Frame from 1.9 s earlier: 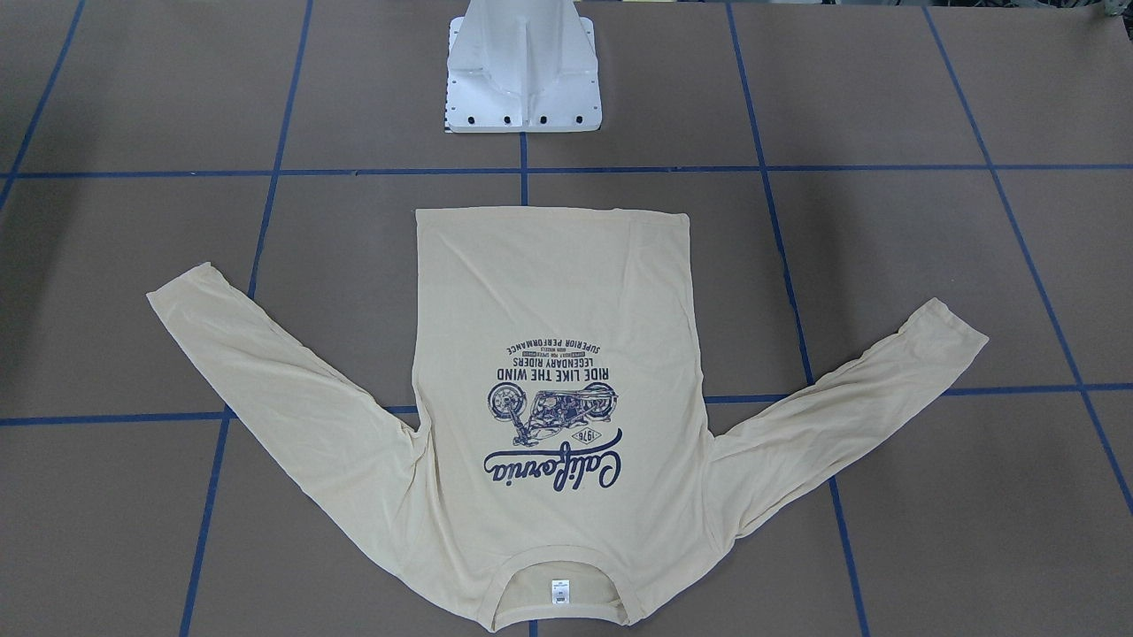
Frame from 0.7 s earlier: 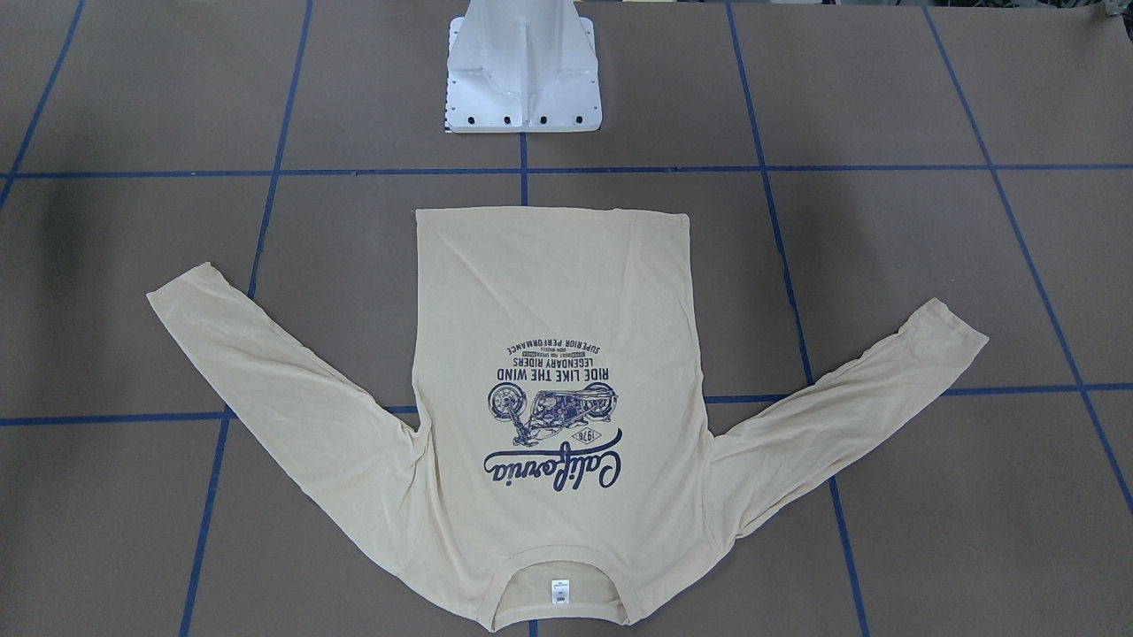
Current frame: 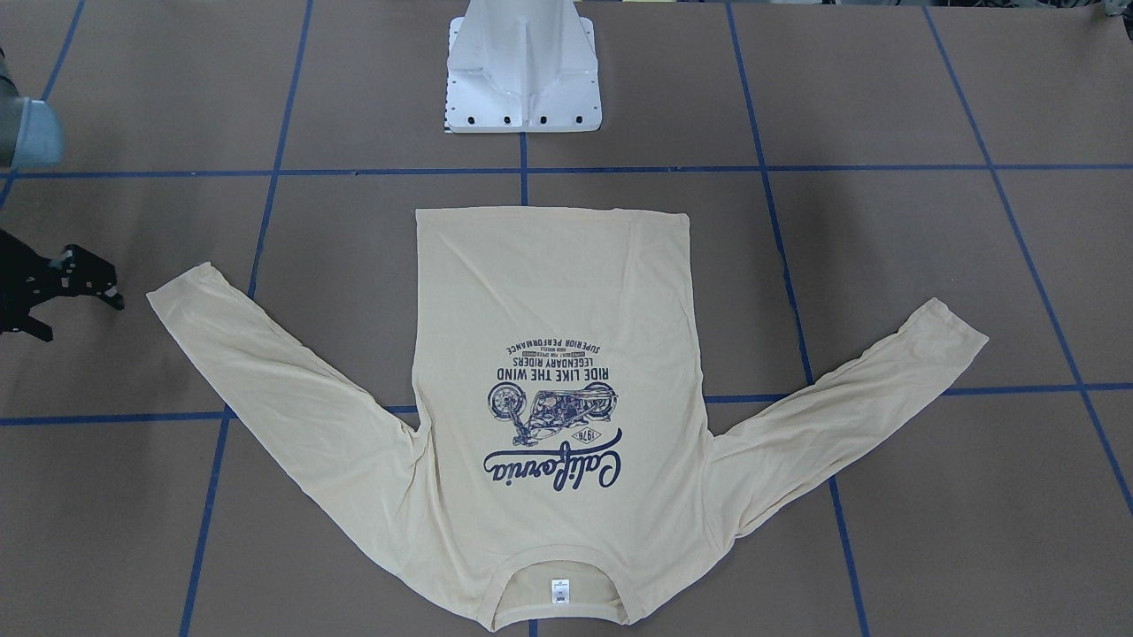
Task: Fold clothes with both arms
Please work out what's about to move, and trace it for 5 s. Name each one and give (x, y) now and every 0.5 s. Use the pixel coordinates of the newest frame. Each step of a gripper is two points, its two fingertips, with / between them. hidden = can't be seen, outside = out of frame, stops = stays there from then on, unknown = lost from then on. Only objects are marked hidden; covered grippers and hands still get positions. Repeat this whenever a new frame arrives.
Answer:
cream long-sleeve shirt: (554, 423) (554, 423) (554, 423) (554, 423) (554, 423) (554, 423) (556, 424) (558, 424) (564, 424) (577, 424) (589, 423)
robot's right gripper: (118, 306)/(52, 334) (183, 297)/(124, 324) (183, 288)/(127, 313) (187, 285)/(139, 306) (179, 291)/(158, 301) (173, 292)/(169, 294) (166, 282)/(166, 282) (203, 267)/(203, 268) (309, 272)/(308, 272) (473, 241)/(473, 241) (649, 333)/(648, 334)

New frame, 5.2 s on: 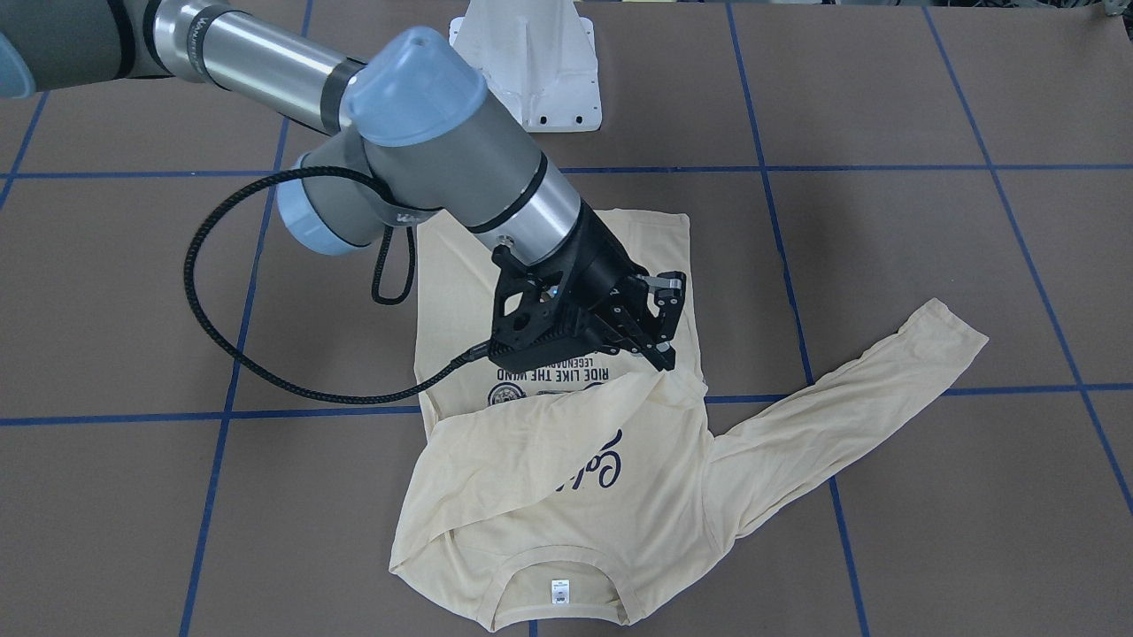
robot's left gripper: outside outside outside outside outside outside (1082, 314)/(1030, 322) (1021, 324)/(969, 335) (1013, 327)/(966, 336) (1010, 329)/(965, 338) (998, 331)/(956, 338)
robot's right gripper: (667, 362)/(666, 362) (686, 385)/(686, 385) (703, 386)/(700, 386) (735, 386)/(714, 390) (741, 381)/(668, 391) (631, 367)/(556, 368) (464, 320)/(390, 322) (355, 276)/(276, 284) (336, 267)/(257, 277) stops

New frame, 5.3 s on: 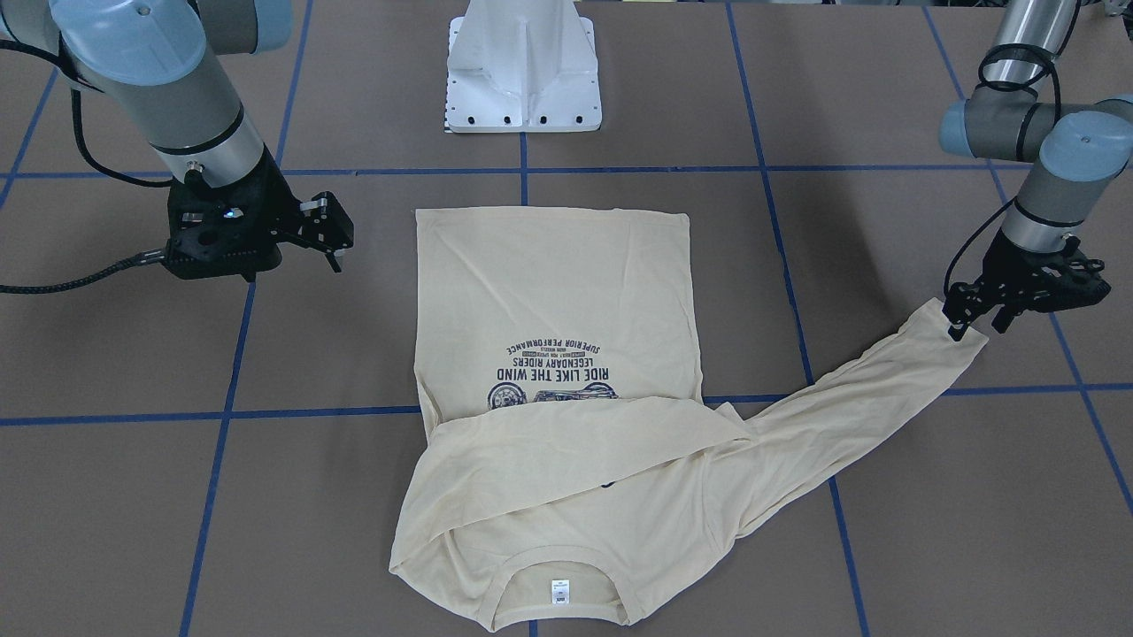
cream long-sleeve shirt: (593, 423) (593, 423) (593, 423) (593, 423) (591, 423) (588, 423) (583, 422) (574, 421) (564, 420) stops
robot's left gripper: (994, 330)/(952, 337) (993, 331)/(953, 337) (992, 333)/(954, 340) (980, 339)/(961, 343) (963, 340)/(963, 340) (912, 316)/(911, 316) (876, 322)/(875, 322) (797, 309)/(795, 310) (623, 268)/(621, 268) (528, 322)/(526, 322) (502, 349)/(501, 349)
robot's right gripper: (336, 267)/(257, 276) (337, 266)/(258, 276) (337, 265)/(258, 275) (337, 264)/(258, 274) (335, 265)/(256, 274) (313, 258)/(235, 266) (278, 247)/(200, 253) (251, 243)/(173, 251) (249, 247)/(171, 254) (252, 252)/(176, 258) (255, 254)/(179, 261)

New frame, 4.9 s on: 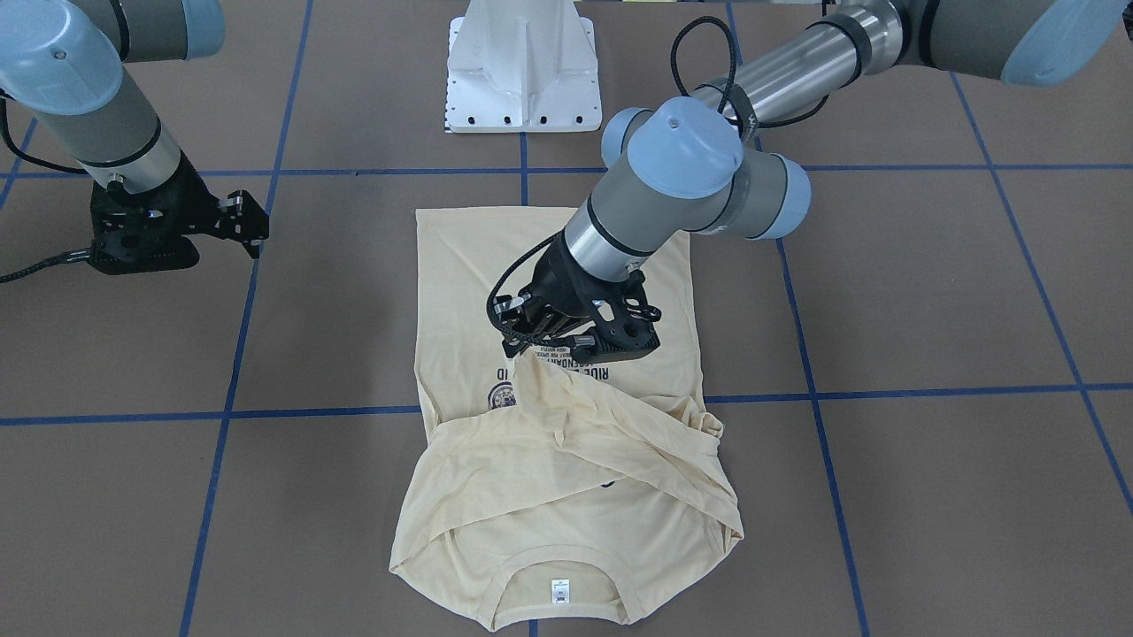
robot's left gripper: (510, 352)/(509, 352) (479, 329)/(478, 329) (468, 316)/(464, 316) (481, 316)/(443, 314) (522, 305)/(463, 301) (611, 256)/(554, 255) (654, 224)/(598, 218) (658, 220)/(602, 214) stops
robot's right gripper: (254, 253)/(178, 260) (258, 258)/(182, 265) (260, 259)/(184, 266) (269, 255)/(194, 263) (299, 245)/(227, 257) (389, 217)/(328, 228) (447, 192)/(391, 200) (445, 200)/(389, 206) (442, 209)/(386, 214) (450, 215)/(397, 219) (448, 213)/(398, 217)

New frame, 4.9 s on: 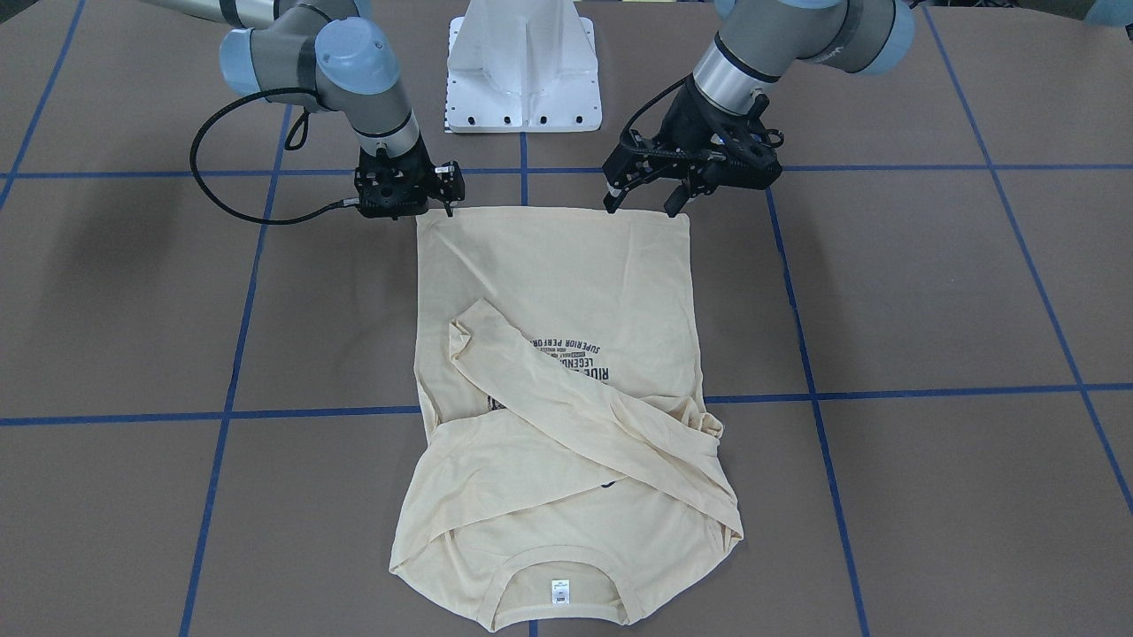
robot's left gripper: (665, 215)/(609, 211) (664, 214)/(608, 209) (664, 213)/(608, 208) (664, 211)/(608, 206) (664, 210)/(608, 205) (665, 212)/(609, 207) (682, 210)/(629, 212) (687, 208)/(636, 215) (697, 222)/(649, 232) stops
robot's right gripper: (448, 214)/(398, 217) (448, 212)/(398, 215) (446, 212)/(399, 214) (439, 213)/(408, 214) (430, 209)/(425, 210) (428, 211)/(428, 211) (437, 216)/(437, 216) stops

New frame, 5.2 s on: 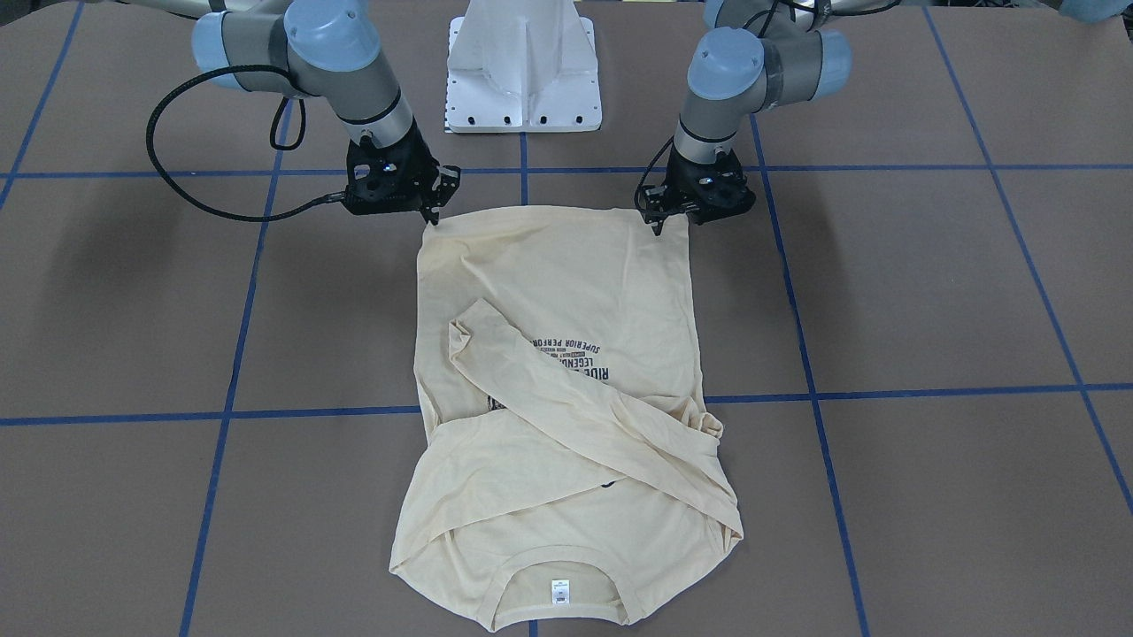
cream long-sleeve shirt: (561, 419) (561, 419) (560, 419) (556, 417) (553, 393) (553, 363) (558, 361) (564, 378) (568, 411) stops
robot's left gripper: (695, 223)/(655, 232) (684, 226)/(662, 231) (667, 217)/(666, 217) (650, 206)/(648, 206) (644, 189)/(642, 189) (658, 139)/(657, 139) (665, 158)/(663, 158) (745, 240)/(743, 240) (760, 332)/(758, 332) (757, 377)/(755, 377) (744, 424)/(742, 424)
robot's right gripper: (434, 221)/(433, 221) (433, 222)/(433, 222) (430, 225)/(429, 225) (413, 218)/(413, 218) (391, 179)/(390, 179) (402, 149)/(401, 149) (386, 177)/(385, 177) (384, 247)/(384, 247) (398, 351)/(398, 351) (405, 438)/(404, 438) (405, 456)/(404, 455)

